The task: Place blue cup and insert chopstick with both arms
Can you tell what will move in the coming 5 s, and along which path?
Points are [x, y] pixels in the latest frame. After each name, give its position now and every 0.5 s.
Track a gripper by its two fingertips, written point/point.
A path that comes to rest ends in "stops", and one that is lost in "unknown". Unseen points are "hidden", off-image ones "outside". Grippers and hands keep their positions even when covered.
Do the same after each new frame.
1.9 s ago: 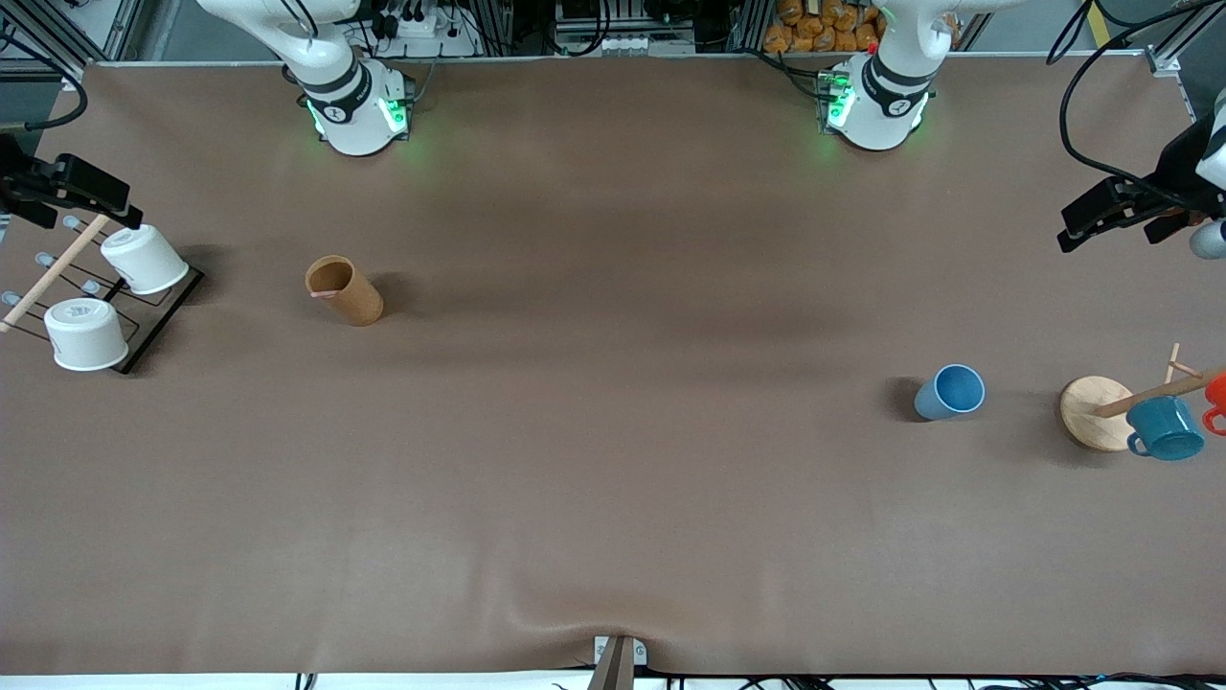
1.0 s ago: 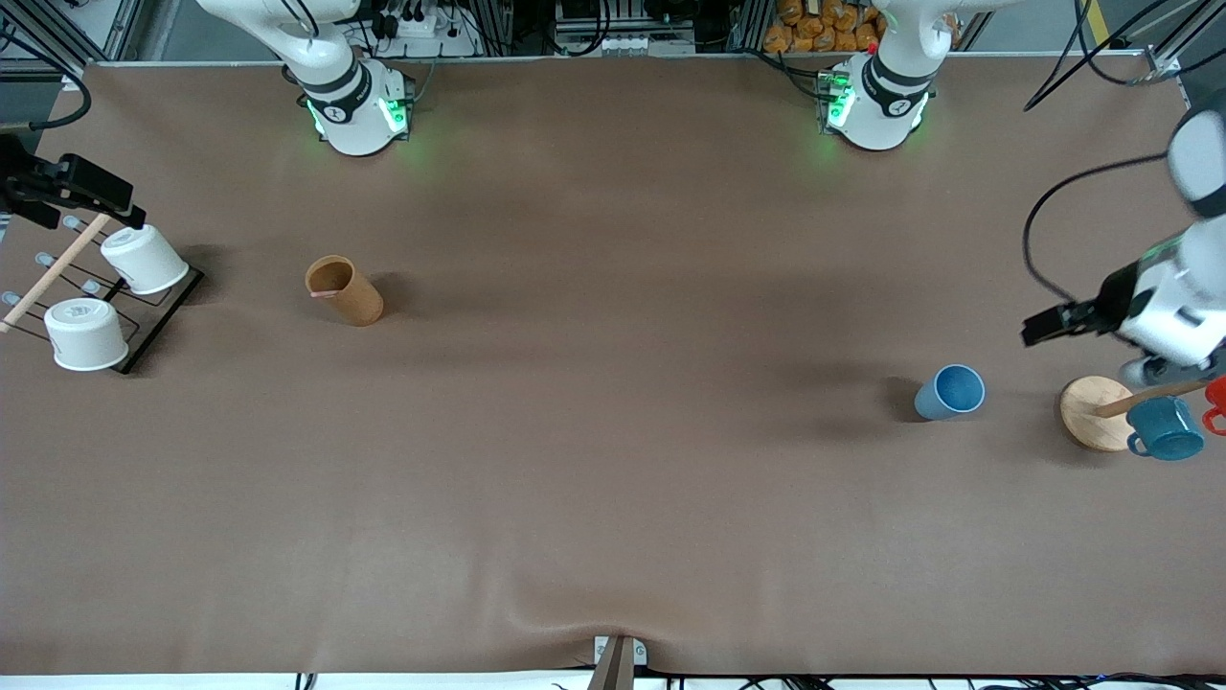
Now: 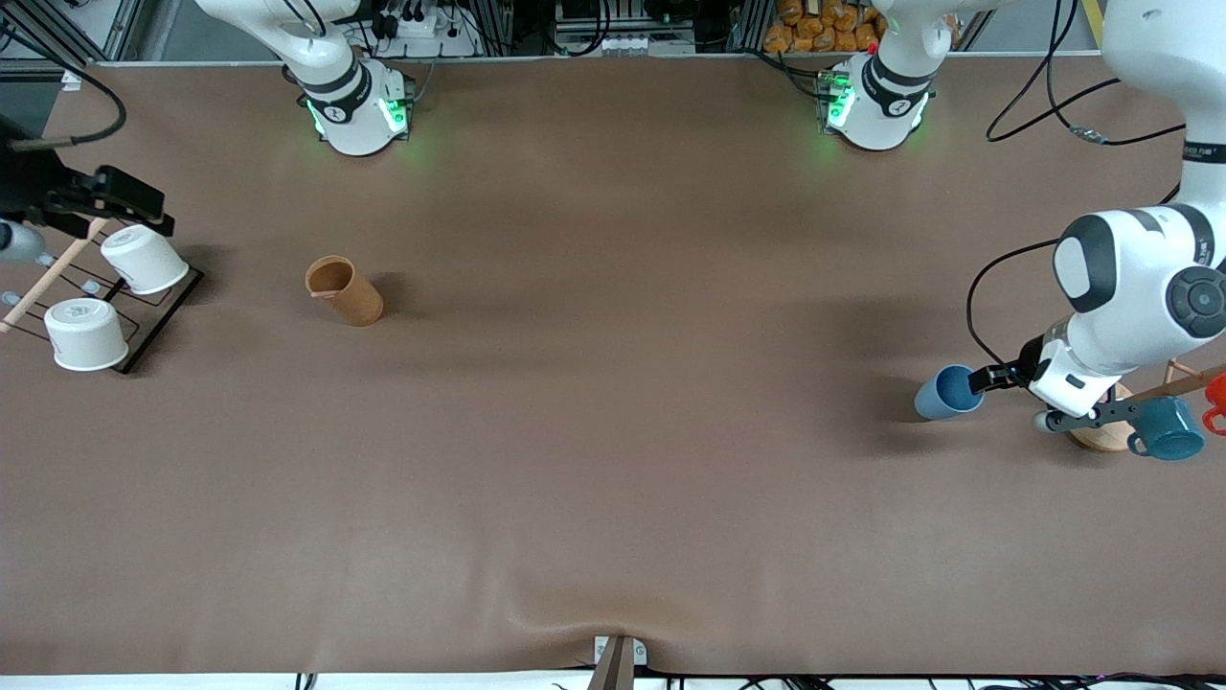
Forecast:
blue cup: [950, 393] [947, 392] [910, 381] [827, 357] [766, 339] hidden hidden hidden [632, 309] stops
robot's left gripper: [974, 390]/[1018, 382] [966, 386]/[986, 383] [970, 390]/[973, 390] [896, 370]/[900, 370] [756, 324]/[759, 324] [665, 299]/[668, 299] [641, 300]/[645, 299] [621, 311]/[659, 303] [691, 345]/[749, 324] [840, 369]/[898, 337] [969, 349]/[1033, 320]
robot's right gripper: [93, 232]/[171, 230] [129, 261]/[202, 258] [188, 288]/[255, 283] [275, 284]/[335, 274] [295, 306]/[351, 296] [302, 299]/[355, 290] [317, 294]/[344, 289] [316, 289]/[340, 286] [318, 286]/[336, 283] [314, 291]/[332, 288] [320, 290]/[325, 290]

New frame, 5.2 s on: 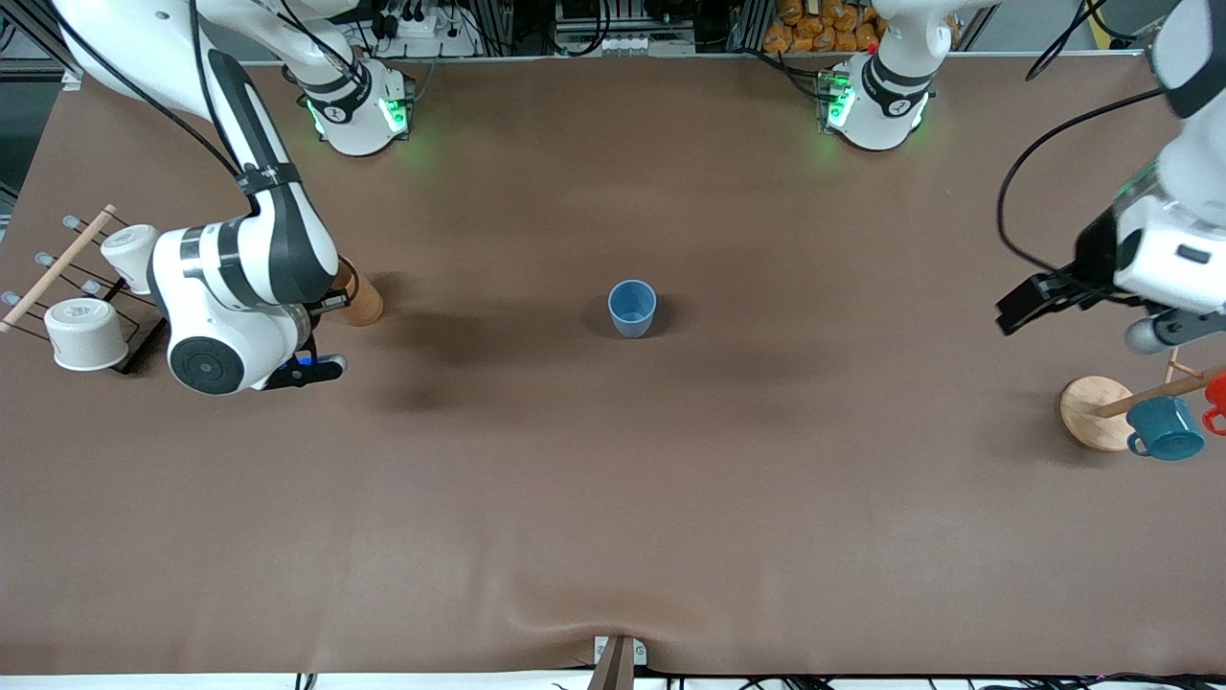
pink chopstick: [337, 295] [331, 292] [308, 275] [317, 296] [406, 297] [508, 292] [610, 288] [618, 291] [622, 297] stops
robot's left gripper: [1006, 328]/[1076, 304] [1053, 284]/[1127, 266] [1041, 280]/[1114, 265] stops
robot's right gripper: [320, 290]/[326, 289] [310, 281]/[315, 281] [276, 260]/[282, 259] [273, 272]/[280, 270] [428, 293]/[434, 290] [537, 262]/[542, 258] [596, 252]/[601, 248] [609, 251]/[614, 248] [607, 263]/[612, 260] [609, 276]/[615, 273] [597, 287]/[631, 267]

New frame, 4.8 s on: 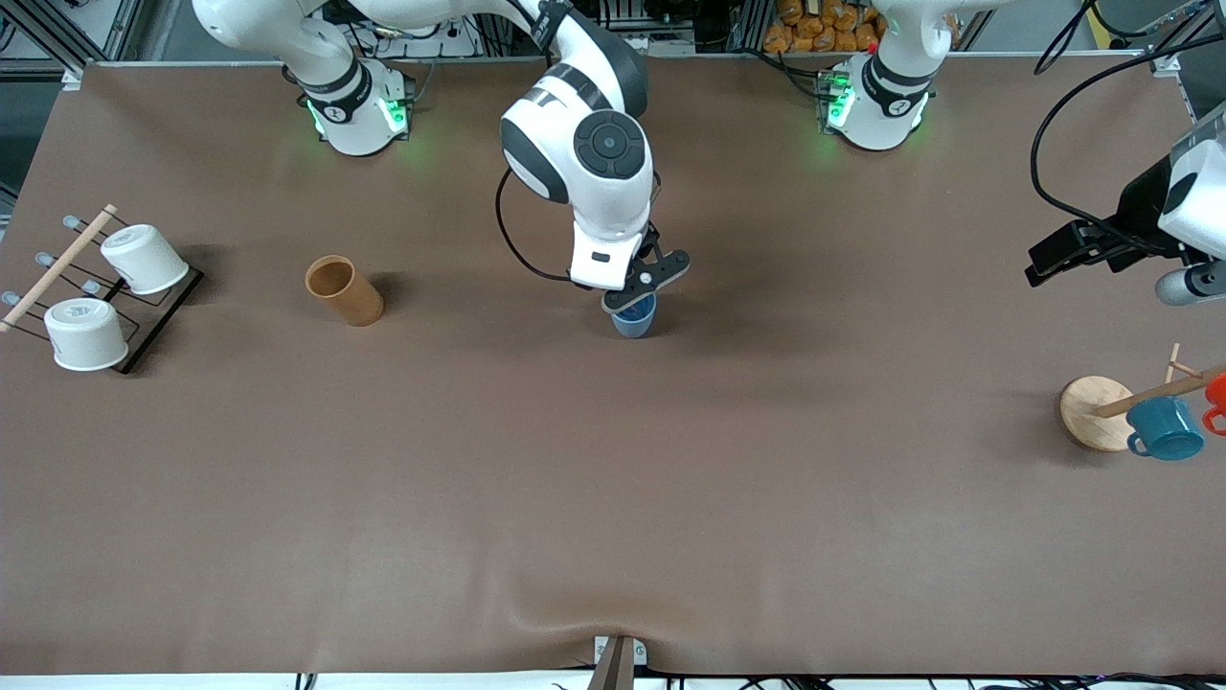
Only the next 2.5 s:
robot's left gripper: [1033, 280]/[1106, 266] [1033, 280]/[1107, 266] [1030, 279]/[1106, 267] [1018, 266]/[1096, 265] [1012, 263]/[1091, 262] [1021, 251]/[1102, 250]
robot's right gripper: [603, 283]/[625, 270] [561, 291]/[615, 263] [371, 314]/[439, 301] [168, 285]/[240, 275] [44, 232]/[129, 224] [31, 203]/[118, 201]

